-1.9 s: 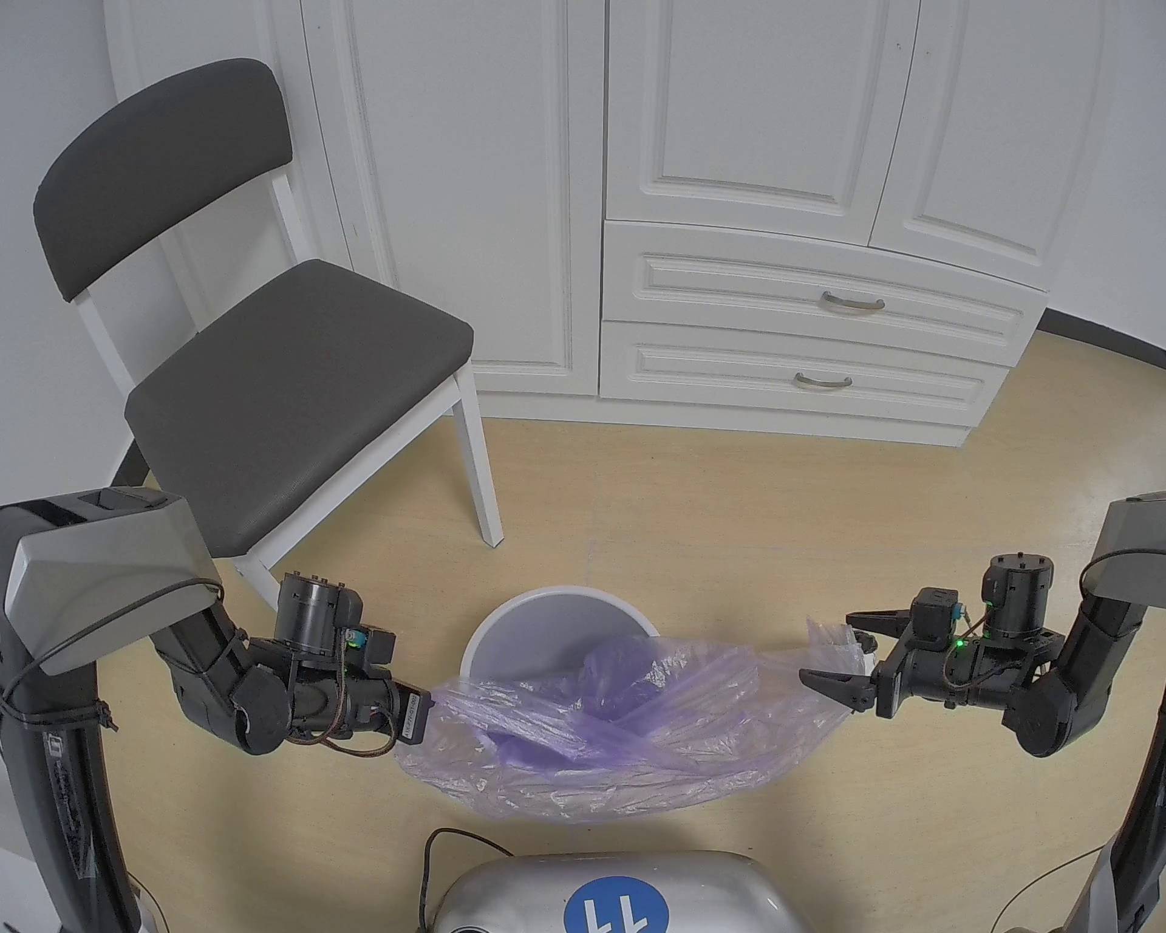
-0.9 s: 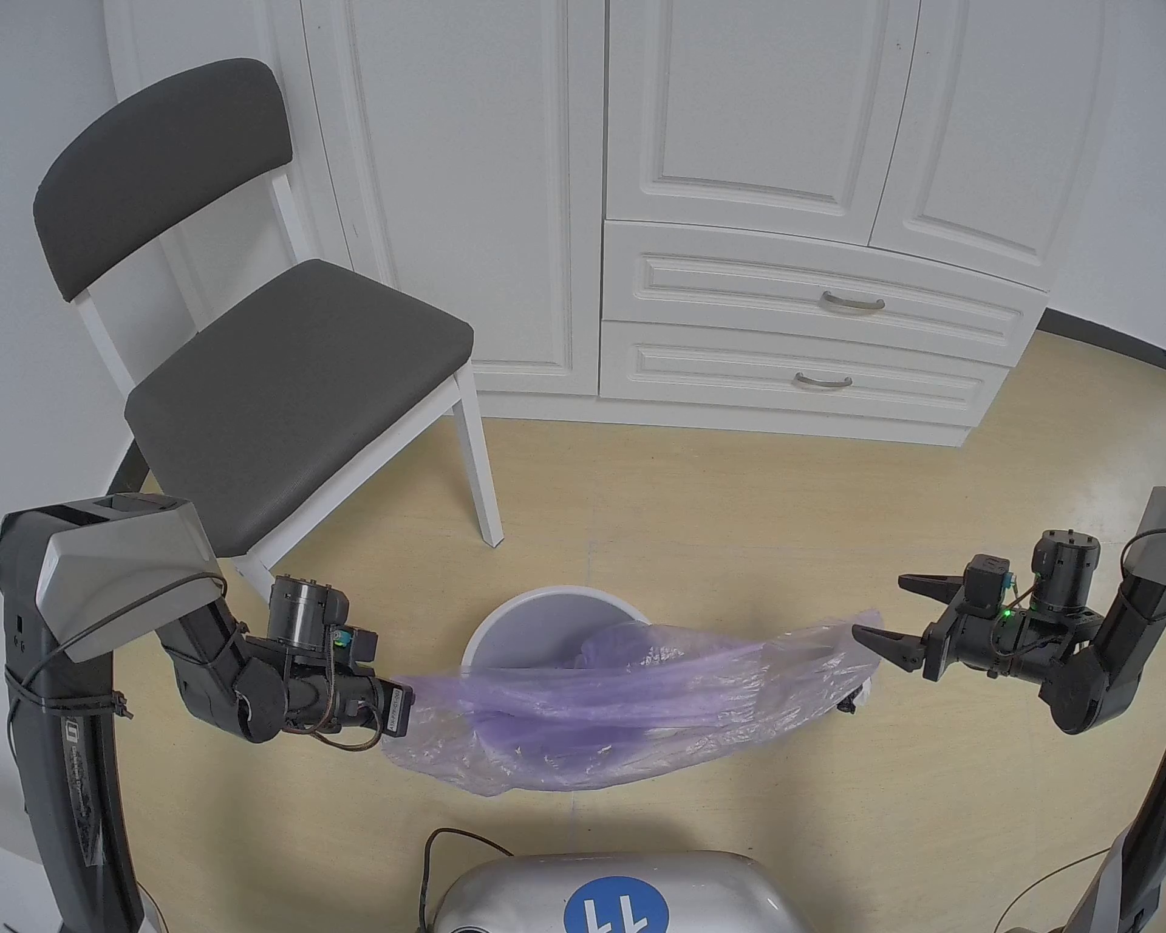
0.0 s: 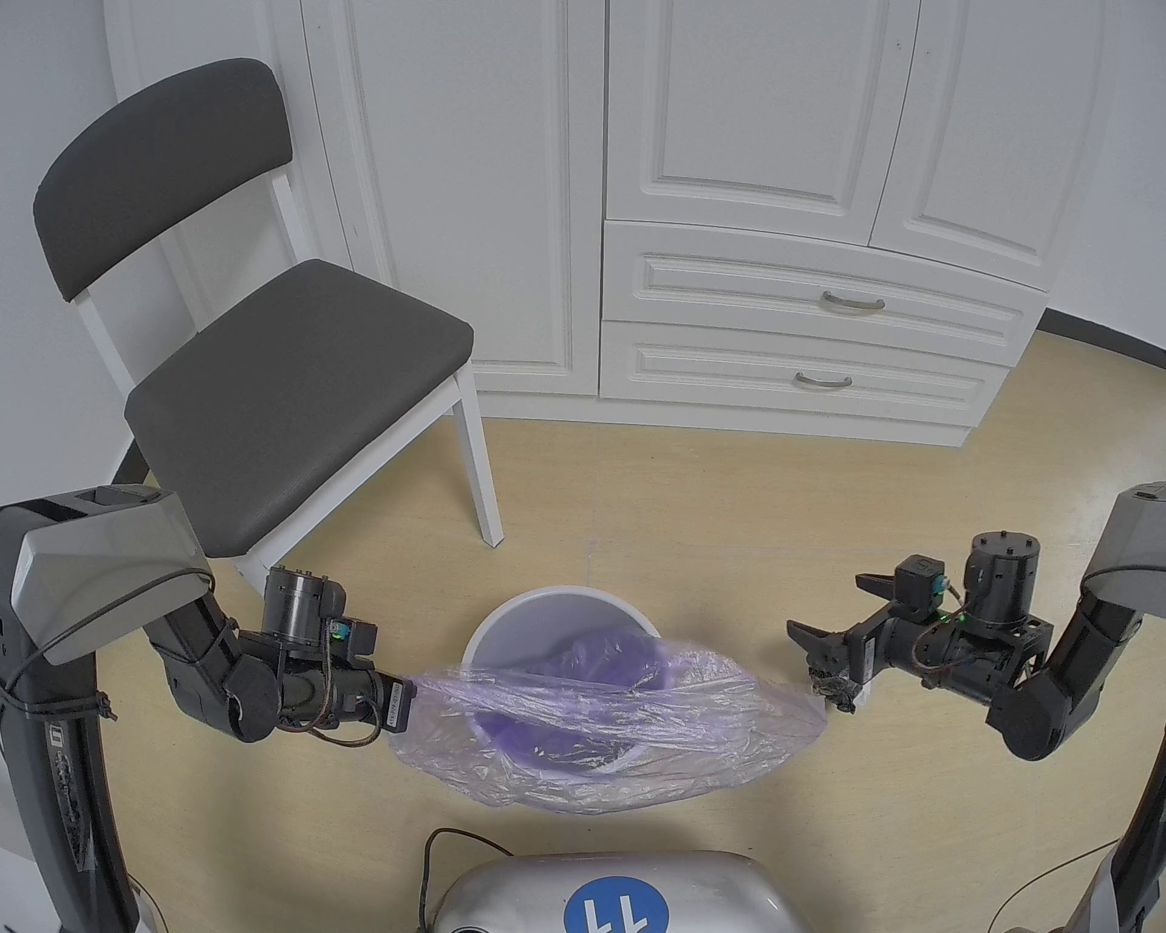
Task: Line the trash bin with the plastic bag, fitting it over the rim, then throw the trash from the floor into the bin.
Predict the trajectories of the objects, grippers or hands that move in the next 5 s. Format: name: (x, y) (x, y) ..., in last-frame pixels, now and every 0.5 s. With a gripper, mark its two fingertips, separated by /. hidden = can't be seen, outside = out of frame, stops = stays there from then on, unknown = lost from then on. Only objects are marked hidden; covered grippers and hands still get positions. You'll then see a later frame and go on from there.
translucent purple plastic bag: (603, 725) (596, 727) (594, 727) (593, 727) (589, 727) (583, 727) (572, 705) (567, 689) (563, 678) (555, 683) (554, 687)
robot's left gripper: (409, 689)/(414, 690) (371, 690)/(437, 727) (365, 689)/(429, 729) (367, 670)/(431, 715) (365, 670)/(430, 715) (364, 666)/(428, 711) (351, 634)/(418, 678) (348, 613)/(417, 654) stops
robot's right gripper: (793, 626)/(858, 582) (687, 676)/(767, 614) (609, 771)/(674, 696) (541, 760)/(596, 678) (551, 763)/(601, 684) (568, 707)/(582, 687) (554, 618)/(557, 615) (543, 560)/(546, 557) (557, 534)/(561, 532) (509, 545)/(585, 503) (526, 610)/(595, 554)

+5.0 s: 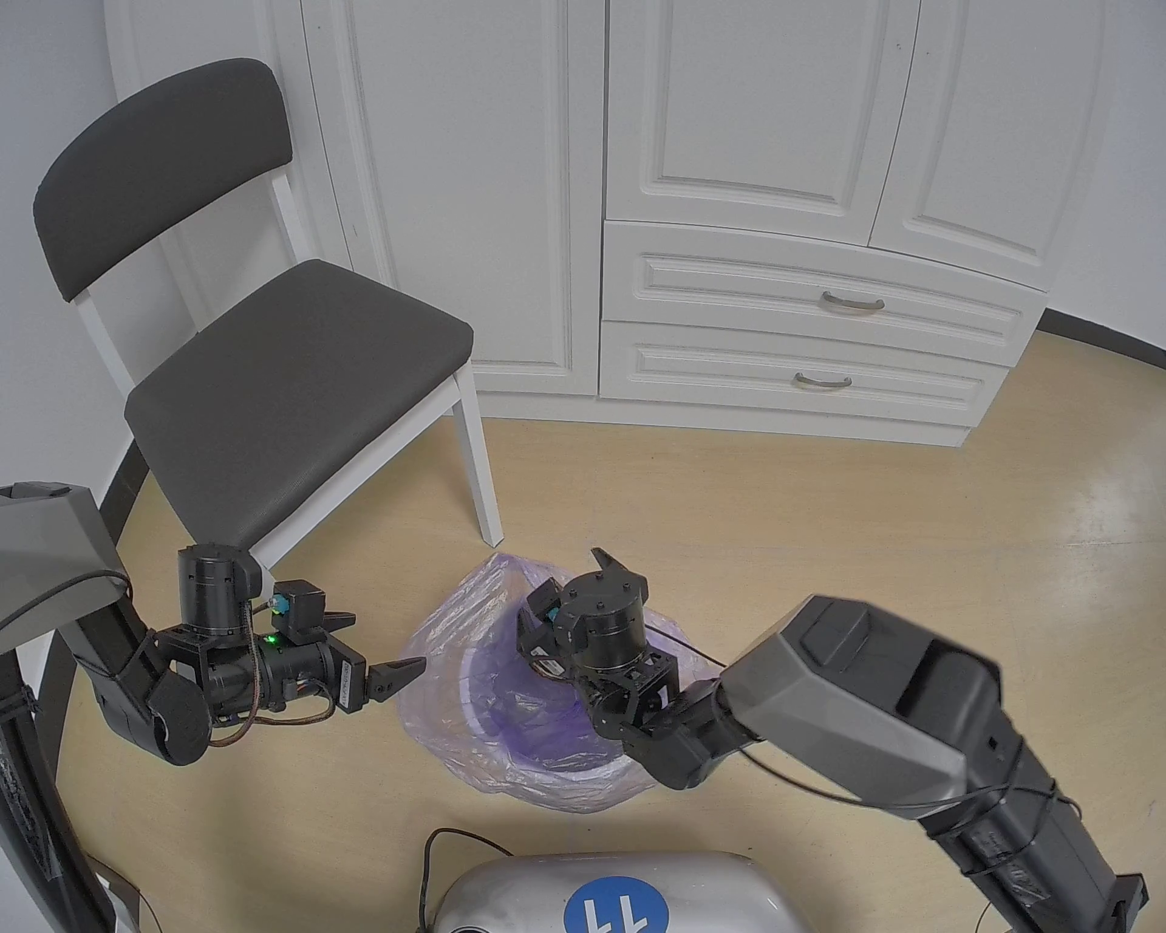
translucent purple plastic bag: (554, 687) (554, 687) (552, 687) (556, 687) (556, 687) (556, 687) (556, 687) (561, 682) (567, 677) (572, 672) (574, 671)
robot's right gripper: (526, 610)/(595, 554) (582, 673)/(668, 616) (563, 689)/(643, 636) (650, 624)/(654, 621) (639, 632)/(655, 623) (581, 671)/(661, 623) (627, 634)/(638, 628) (644, 563)/(648, 562) (661, 527)/(665, 526) (641, 515)/(685, 508) (635, 567)/(715, 544)

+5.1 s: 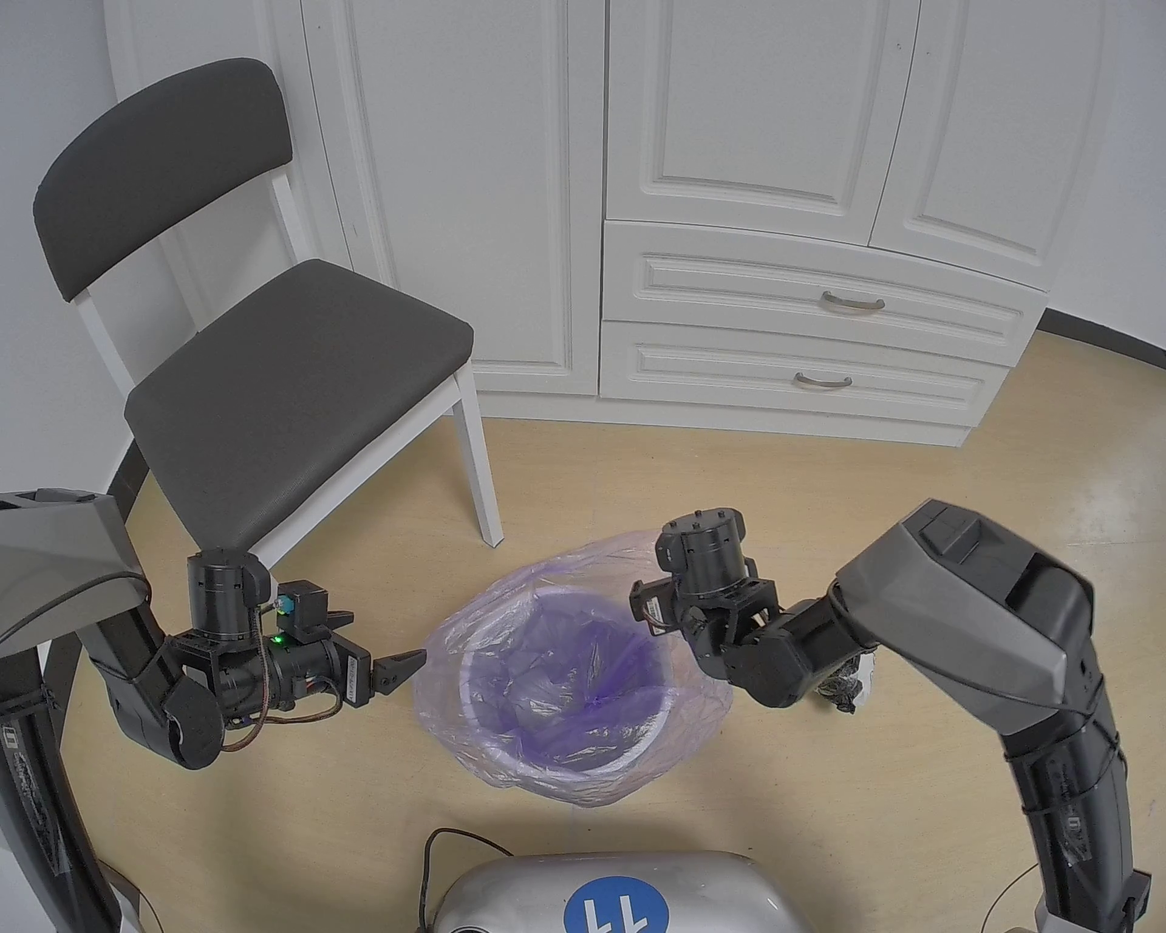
translucent purple plastic bag: (574, 671) (574, 669) (574, 669) (572, 671) (572, 677) (571, 688) (572, 695) (572, 698) (565, 688) (553, 673) (551, 651)
round white trash bin: (565, 682) (565, 682) (565, 682) (565, 682) (565, 682) (567, 682) (570, 683) (570, 683) (562, 676) (549, 664) (545, 650)
robot's left gripper: (351, 618)/(422, 653) (391, 635)/(465, 639) (400, 633)/(475, 634) (397, 621)/(471, 611) (398, 630)/(469, 616) (391, 667)/(462, 652) (389, 658)/(461, 644) (380, 645)/(452, 632) (373, 634)/(447, 620) (373, 624)/(447, 610) (373, 619)/(446, 604)
robot's right gripper: (644, 584)/(726, 560) (660, 608)/(742, 617) (654, 599)/(728, 618) (671, 593)/(741, 615) (668, 605)/(738, 626) (675, 614)/(743, 633) (684, 611)/(754, 629) (717, 705)/(791, 680) (674, 748)/(747, 716) (659, 671)/(735, 666) (647, 599)/(717, 619)

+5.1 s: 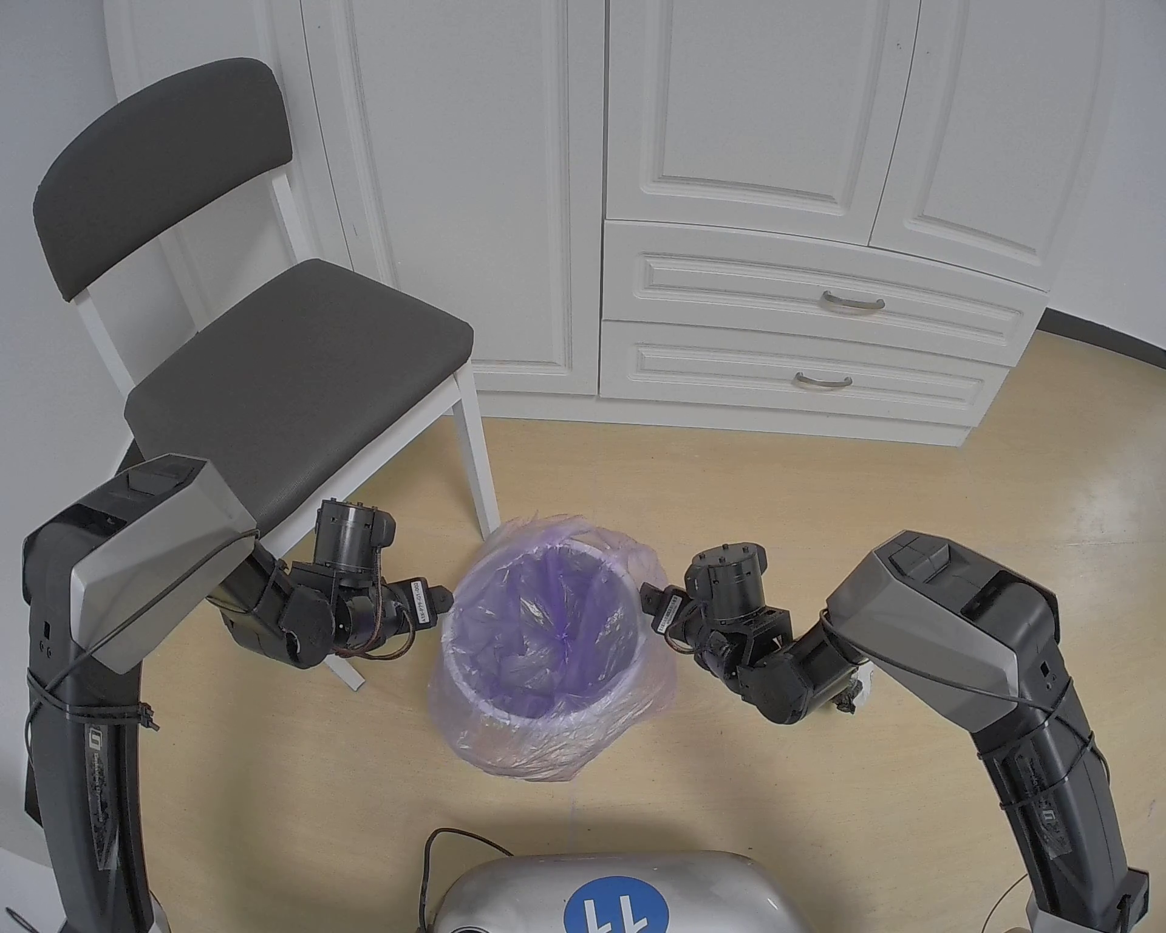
translucent purple plastic bag: (550, 647) (553, 644) (555, 643) (556, 643) (557, 641) (557, 641) (549, 636) (538, 625) (541, 616) stops
round white trash bin: (545, 647) (548, 643) (550, 641) (550, 641) (550, 641) (550, 641) (544, 637) (534, 626) (542, 617) (554, 614) (554, 614)
robot's right gripper: (648, 590)/(717, 613) (663, 572)/(730, 599) (604, 620)/(685, 634) (594, 686)/(679, 679) (620, 721)/(705, 698) (634, 706)/(715, 691) (657, 657)/(734, 663) (630, 613)/(702, 632) (654, 586)/(721, 612) (686, 614)/(755, 629) (642, 652)/(716, 645)

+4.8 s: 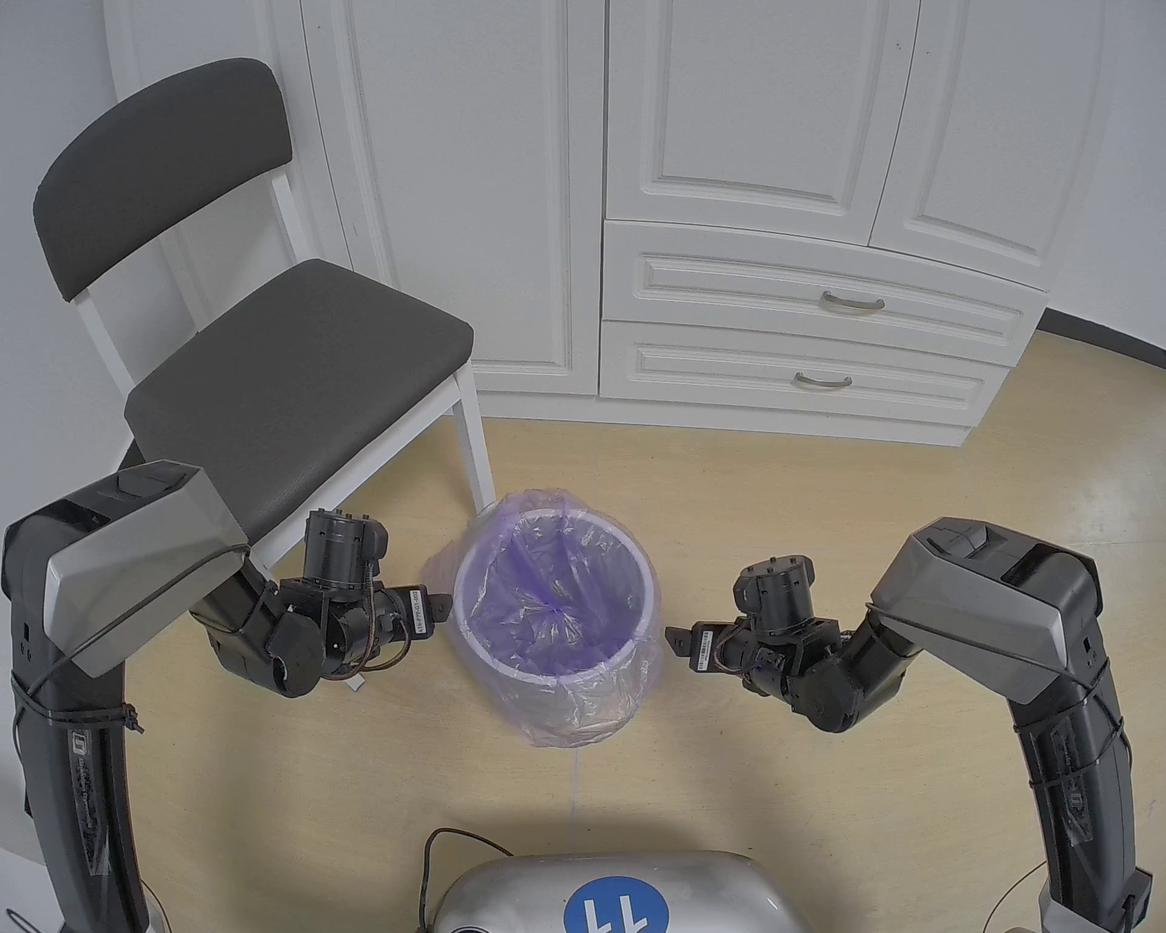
robot's left gripper: (368, 605)/(445, 599) (367, 602)/(445, 599) (367, 608)/(445, 605) (365, 617)/(442, 614) (359, 615)/(434, 611) (364, 607)/(435, 603) (381, 580)/(448, 584) (401, 611)/(462, 625) (367, 612)/(428, 628) (308, 611)/(373, 628) (317, 607)/(383, 626)
robot's right gripper: (671, 632)/(744, 634) (636, 684)/(709, 673) (647, 671)/(719, 663) (667, 618)/(733, 617) (672, 626)/(736, 627) (673, 617)/(735, 624) (674, 612)/(736, 621) (674, 611)/(735, 620) (673, 610)/(735, 619) (684, 580)/(749, 589) (667, 565)/(736, 573)

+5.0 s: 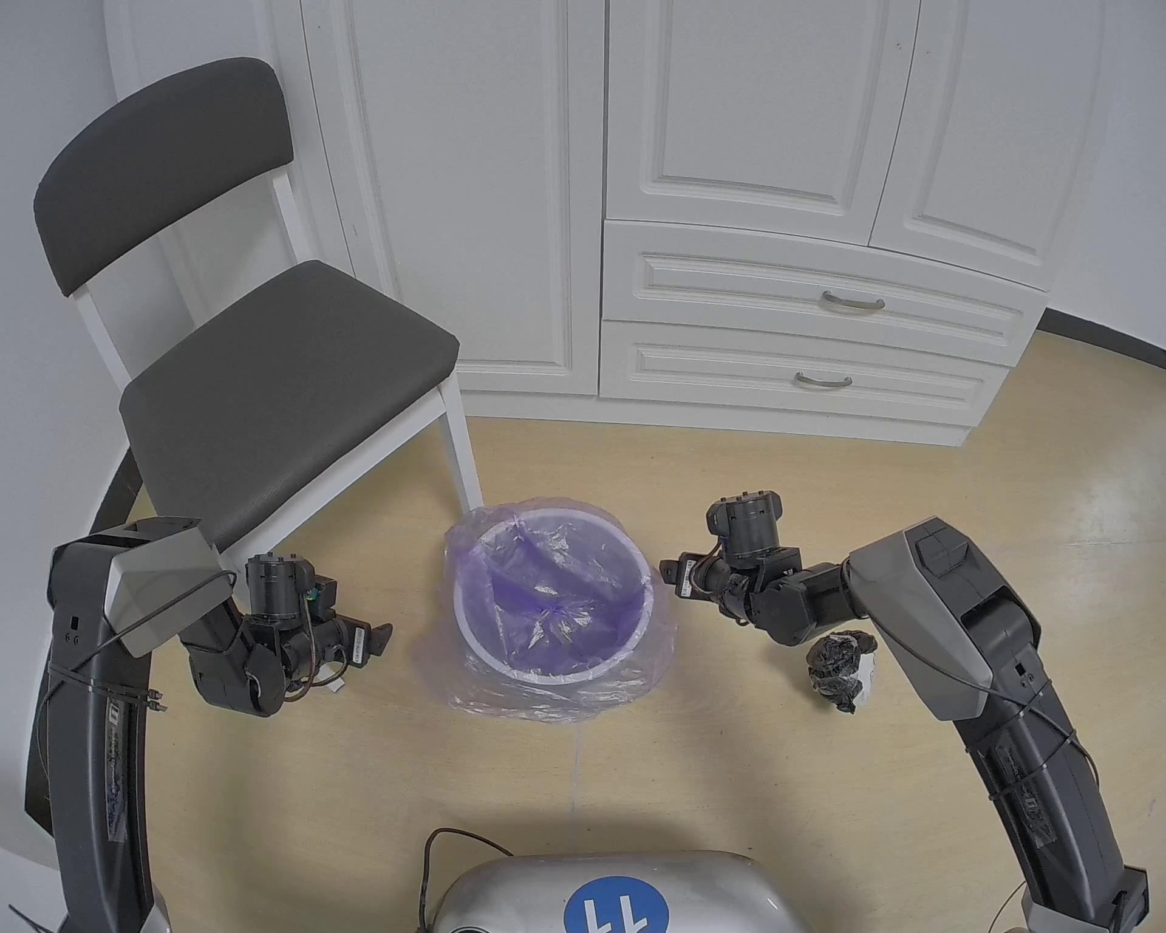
robot's left gripper: (317, 607)/(383, 626) (339, 605)/(406, 626) (353, 584)/(422, 606) (400, 544)/(474, 569) (418, 548)/(492, 574) (399, 551)/(474, 575) (366, 556)/(441, 577) (359, 569)/(433, 586) (371, 588)/(442, 597) (377, 602)/(445, 608) (389, 599)/(455, 605)
robot's right gripper: (667, 565)/(736, 573) (653, 624)/(719, 625) (658, 641)/(723, 640) stops

